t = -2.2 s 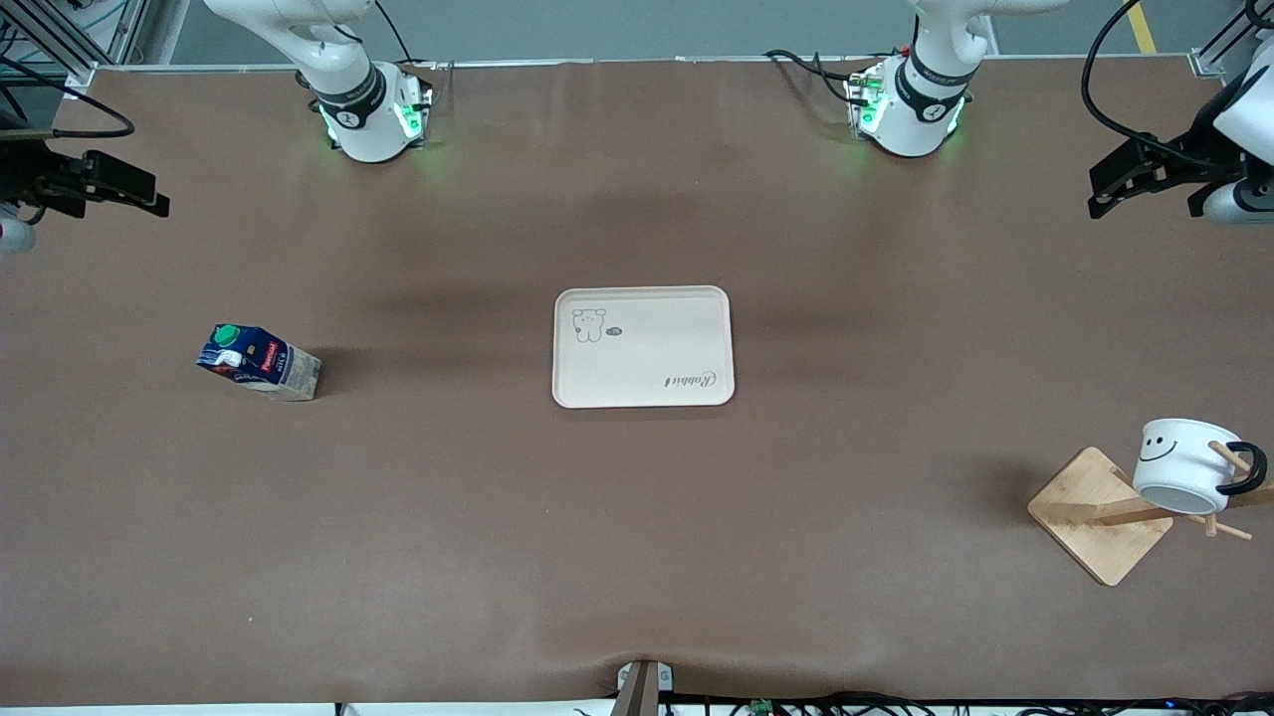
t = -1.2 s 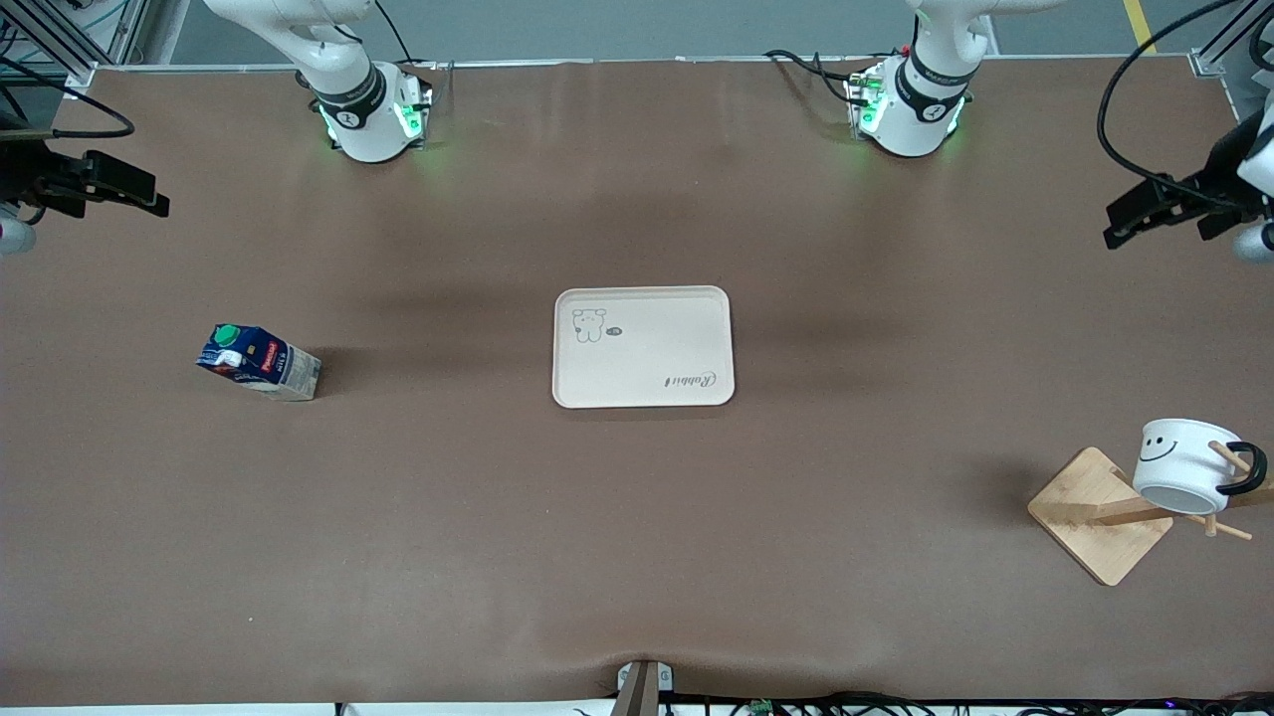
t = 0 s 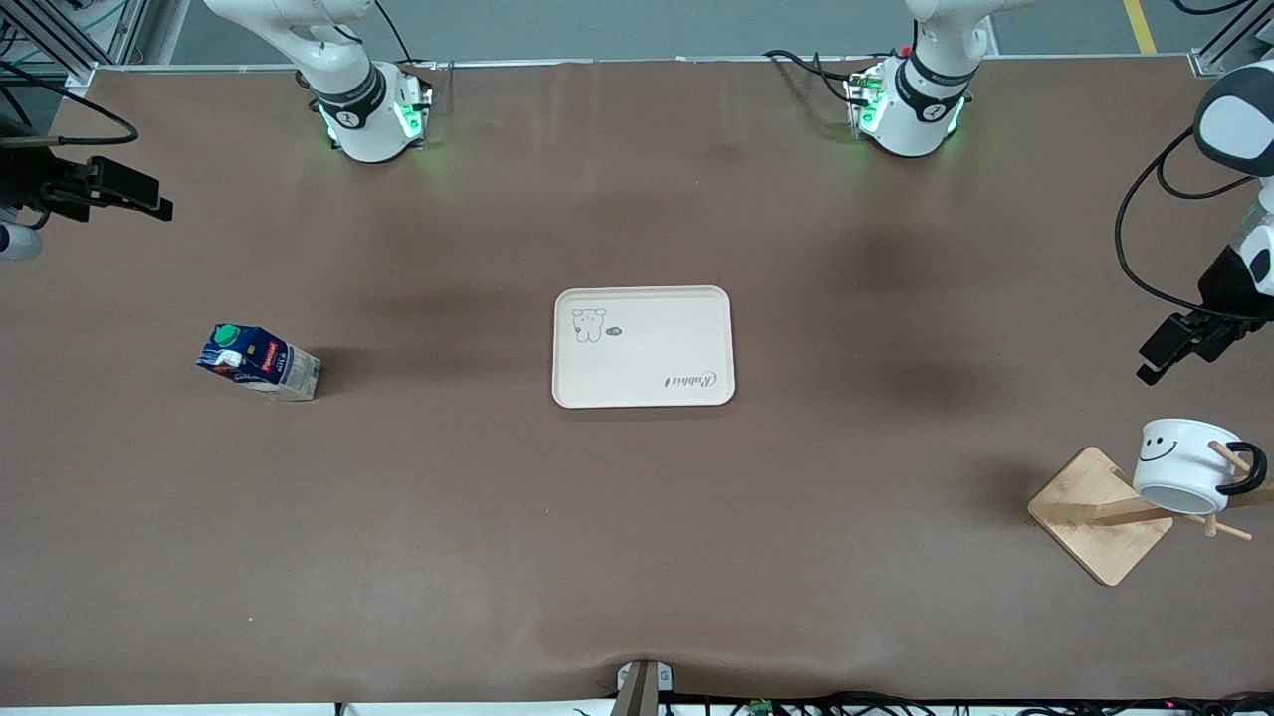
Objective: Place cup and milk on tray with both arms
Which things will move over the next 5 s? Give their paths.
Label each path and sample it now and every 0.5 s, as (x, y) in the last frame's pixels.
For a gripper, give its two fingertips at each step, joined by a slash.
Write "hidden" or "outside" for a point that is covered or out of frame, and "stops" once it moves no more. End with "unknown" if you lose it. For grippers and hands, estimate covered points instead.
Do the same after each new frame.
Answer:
white smiley mug: (1190, 465) (1190, 465) (1191, 466) (1193, 471) (1192, 470) (1174, 463) (1135, 449) (1019, 415) (897, 377) (776, 337) (715, 318)
robot's left gripper: (1149, 380)/(1203, 359) (1155, 415)/(1204, 395) (1163, 445)/(1201, 430) (1167, 456)/(1197, 445) (1166, 458)/(1175, 455) (1156, 460)/(1162, 459) (1098, 446)/(1103, 445) (990, 403)/(995, 402) (860, 373)/(865, 373) (730, 318)/(735, 317) (686, 303)/(690, 302)
robot's right gripper: (91, 213)/(169, 212) (95, 217)/(172, 216) (96, 217)/(173, 216) (97, 218)/(173, 217) (97, 218)/(174, 217) (97, 218)/(174, 217) (97, 218)/(174, 217) (100, 221)/(176, 220) (112, 239)/(186, 237) (115, 270)/(188, 269) (122, 284)/(193, 284)

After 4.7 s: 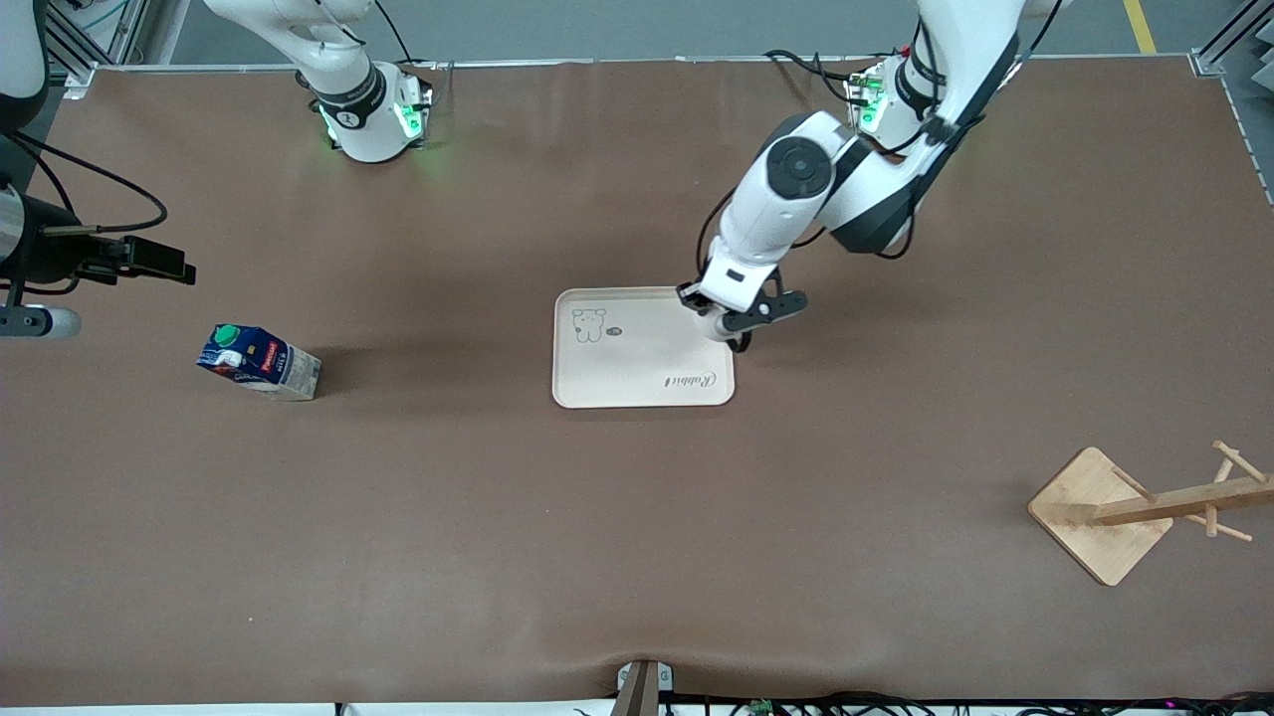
white smiley mug: (725, 320) (708, 316) (698, 313) (696, 311) (695, 310) hidden (695, 310) stops
blue and white milk carton: (261, 362) (261, 362) (261, 362) (261, 362) (261, 362) (262, 361) (273, 355) (321, 339) (398, 328) (475, 317) (535, 316)
robot's left gripper: (699, 307)/(704, 306) (680, 309)/(685, 308) (674, 316)/(678, 314) (667, 310)/(674, 307) (650, 329)/(689, 314) (665, 351)/(723, 331) (823, 345)/(894, 322) (926, 306)/(1009, 286) (1048, 265)/(1141, 258) (1084, 215)/(1177, 210) (1082, 215)/(1173, 210)
robot's right gripper: (118, 277)/(191, 277) (112, 303)/(180, 308) (142, 318)/(204, 323) (176, 322)/(234, 327) (194, 335)/(250, 340) (214, 345)/(260, 350) (225, 339)/(263, 343) (273, 323)/(307, 320) (345, 308)/(381, 306) (439, 287)/(476, 286) (502, 290)/(539, 290)

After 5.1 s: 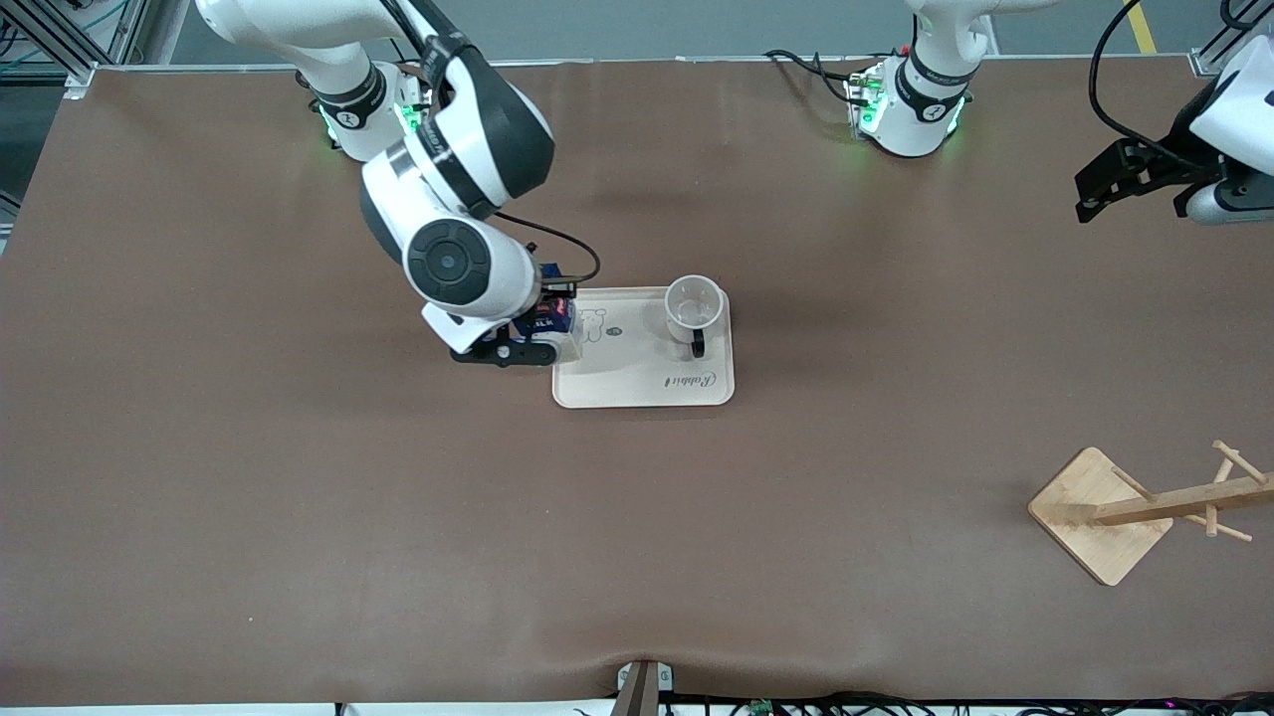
blue and white milk carton: (549, 316) (591, 324) stops
robot's right gripper: (516, 290)/(552, 291) (570, 294)/(604, 297) (574, 298)/(607, 302) (566, 301)/(620, 308) (565, 301)/(621, 308) (563, 302)/(622, 309) (545, 290)/(608, 298) (436, 284)/(504, 303) (314, 274)/(389, 293) (195, 270)/(270, 282) (89, 278)/(166, 278)

